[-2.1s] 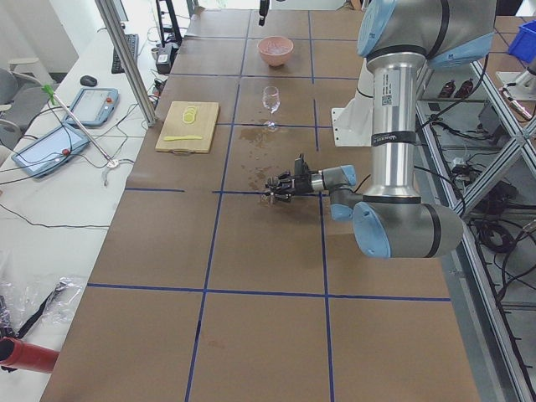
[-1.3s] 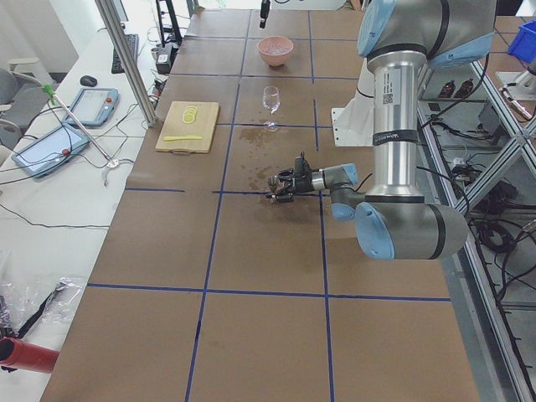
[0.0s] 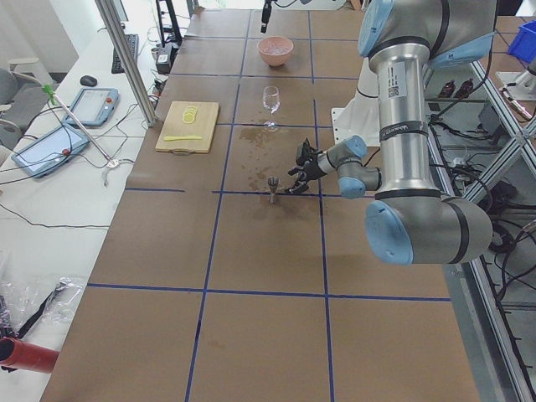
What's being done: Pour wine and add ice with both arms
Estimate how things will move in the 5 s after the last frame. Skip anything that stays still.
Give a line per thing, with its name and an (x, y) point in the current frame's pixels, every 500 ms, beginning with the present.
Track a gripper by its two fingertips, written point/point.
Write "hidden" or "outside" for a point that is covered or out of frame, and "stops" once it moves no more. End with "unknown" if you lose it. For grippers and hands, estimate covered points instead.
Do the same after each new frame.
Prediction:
robot's left gripper: (288, 190)/(292, 174) (301, 189)/(304, 173) (306, 190)/(308, 174) (303, 185)/(307, 169) (301, 180)/(305, 164) (298, 177)/(303, 160) (297, 177)/(302, 159) (295, 176)/(301, 159) (291, 176)/(298, 159) (290, 177)/(296, 160) (284, 177)/(292, 159)
robot's right gripper: (263, 36)/(264, 36) (265, 43)/(265, 43) (270, 53)/(270, 53) (275, 63)/(275, 62) (273, 72)/(273, 71) (271, 80)/(271, 79) (271, 84)/(271, 83) (271, 86)/(272, 85) (270, 86)/(271, 84) (268, 83)/(271, 80) (269, 74)/(272, 71)

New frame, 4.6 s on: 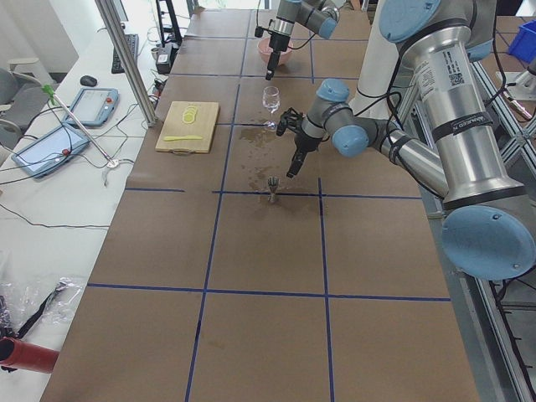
robot's left gripper: (289, 176)/(296, 159) (281, 178)/(290, 161) (257, 181)/(268, 166) (231, 195)/(243, 176) (219, 222)/(230, 199) (214, 249)/(226, 224) (218, 268)/(228, 241) (226, 287)/(235, 258) (235, 295)/(242, 265) (235, 294)/(242, 264) (232, 291)/(240, 262)
robot's right gripper: (268, 82)/(271, 79) (268, 71)/(272, 68) (259, 60)/(263, 54) (253, 49)/(254, 40) (248, 38)/(248, 29) (251, 25)/(249, 17) (256, 12)/(253, 6) (258, 9)/(256, 2) (260, 5)/outside stops

